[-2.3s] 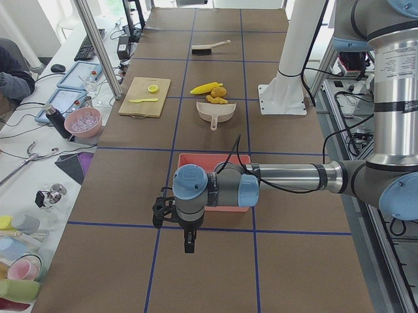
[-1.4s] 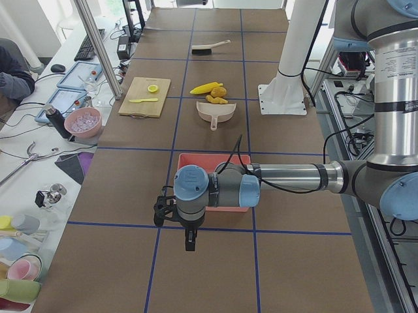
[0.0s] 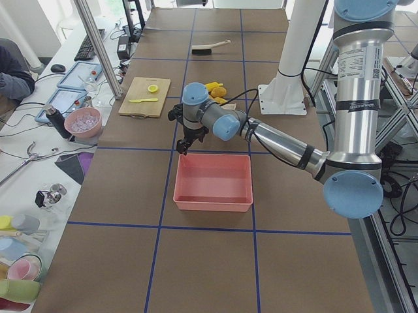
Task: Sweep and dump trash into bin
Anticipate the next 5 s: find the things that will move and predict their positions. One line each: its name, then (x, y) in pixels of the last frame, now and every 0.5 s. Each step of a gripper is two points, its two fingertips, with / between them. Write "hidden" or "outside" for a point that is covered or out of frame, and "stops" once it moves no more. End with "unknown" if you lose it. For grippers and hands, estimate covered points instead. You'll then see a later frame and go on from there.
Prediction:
robot's left gripper: (185, 152)/(201, 141) (189, 140)/(206, 133) (200, 124)/(218, 122) (208, 120)/(225, 119) (205, 120)/(221, 120) (203, 120)/(219, 122) (206, 121)/(222, 123) (210, 120)/(226, 122) (210, 122)/(225, 123) stops
robot's right gripper: (207, 8)/(207, 2) (206, 8)/(206, 2) (204, 7)/(204, 3) (210, 22)/(208, 18) (219, 39)/(216, 34) (224, 45)/(221, 39) (224, 48)/(222, 41) (225, 49)/(223, 42) stops

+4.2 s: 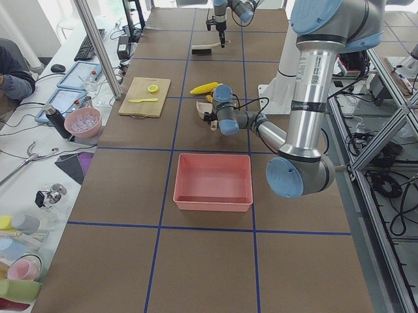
beige hand brush with black bristles: (209, 48) (205, 46) (201, 45) (200, 47) (206, 54) (210, 62) (212, 69) (215, 77) (217, 83) (217, 87) (217, 90)
yellow corn cob: (206, 88) (206, 88) (206, 88) (206, 88) (206, 88) (206, 88) (206, 88) (206, 88) (206, 91) (206, 95) (206, 98)
robot's right gripper: (224, 49)/(223, 45) (224, 48)/(223, 46) (220, 45)/(219, 44) (216, 45)/(216, 43) (224, 53)/(223, 51) (233, 65)/(233, 62) (232, 71)/(231, 68) (232, 79)/(232, 76) (234, 84)/(234, 81) (234, 87)/(234, 85) (235, 91)/(235, 89)

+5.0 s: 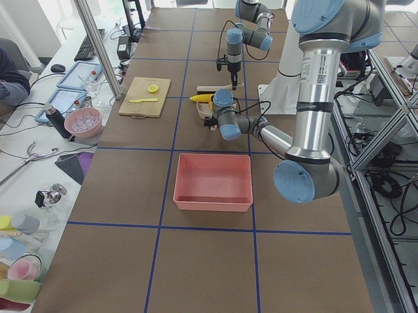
beige hand brush with black bristles: (217, 90) (218, 92) (219, 94) (221, 96) (223, 95) (224, 94) (217, 88) (211, 81) (207, 82) (207, 92) (208, 96)
yellow corn cob: (206, 98) (205, 101) (205, 104) (205, 106) (206, 106) (207, 106) stops
robot's right gripper: (235, 91)/(235, 89) (237, 96)/(237, 93) (237, 97)/(237, 96) (237, 98)/(237, 97) (240, 99)/(240, 98) (242, 92)/(242, 91) (236, 81)/(236, 80) (229, 75)/(228, 72) (223, 80)/(222, 78) (224, 89)/(223, 87) (226, 95)/(226, 92)

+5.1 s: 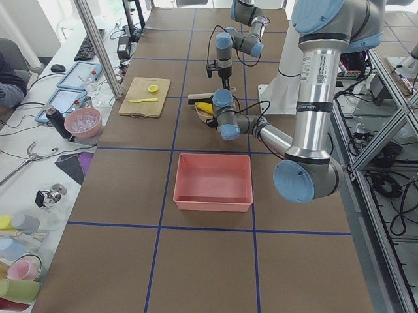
beige hand brush with black bristles: (209, 97) (208, 90) (207, 84) (205, 74) (201, 61) (199, 50) (199, 44) (200, 39) (206, 37) (211, 36) (213, 36)
beige dustpan: (215, 115) (215, 115) (214, 115) (212, 113) (209, 109) (204, 115) (195, 136) (191, 156) (201, 173) (211, 189) (214, 193)
yellow corn cob: (210, 108) (210, 108) (210, 108) (208, 106) (204, 102) (199, 108) (189, 130) (184, 151) (194, 167) (203, 183) (204, 182)
brown toy potato: hidden hidden hidden hidden hidden hidden hidden (205, 136) (215, 153) (224, 169) (224, 173)
tan toy ginger root: hidden hidden hidden hidden hidden hidden hidden (197, 160) (205, 175) (214, 190) hidden
robot's left gripper: (217, 128)/(223, 127) (217, 128)/(223, 127) (217, 128)/(223, 127) (216, 127)/(222, 127) (213, 123)/(219, 122) (205, 124)/(211, 123) (202, 145)/(209, 142) (221, 181)/(228, 176) (239, 198)/(245, 193) (240, 203)/(247, 198) (241, 198)/(248, 193)
robot's right gripper: (226, 95)/(226, 93) (227, 96)/(227, 94) (225, 85)/(225, 83) (224, 74)/(224, 72) (218, 59)/(218, 57) (215, 46)/(215, 44) (215, 42)/(215, 40) (217, 40)/(217, 38) (223, 38)/(223, 36) (227, 37)/(227, 35) (229, 37)/(229, 35)

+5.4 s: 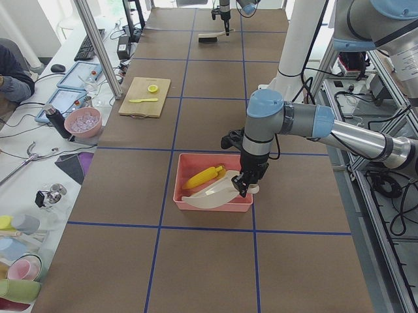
beige dustpan: (216, 193) (212, 166) (209, 142) (208, 126) (207, 112) stops
robot's left gripper: (243, 195)/(250, 191) (238, 180)/(245, 176) (229, 150)/(237, 147) (216, 135)/(224, 135) (201, 123)/(208, 124) (200, 122)/(206, 122) (199, 122)/(204, 122) (200, 121)/(206, 122) (198, 119)/(210, 120) (186, 119)/(203, 120) (183, 153)/(199, 142)
robot's right gripper: (229, 37)/(229, 35) (229, 38)/(229, 34) (227, 37)/(227, 31) (218, 24)/(219, 18) (210, 14)/(212, 9) (207, 11)/(209, 5) (206, 6)/(208, 1) (206, 5)/(209, 0) (207, 7)/(210, 2) (206, 7)/(208, 2) (205, 7)/(207, 1)

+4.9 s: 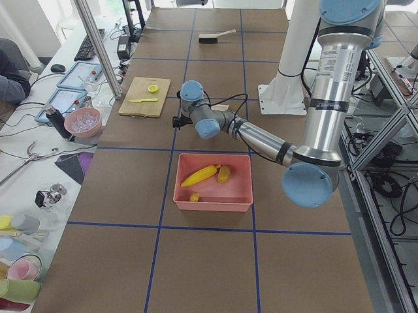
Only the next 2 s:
robot's left gripper: (181, 142)/(199, 135) (197, 193)/(204, 173) (224, 247)/(218, 221) (225, 256)/(217, 229) (216, 241)/(206, 216)

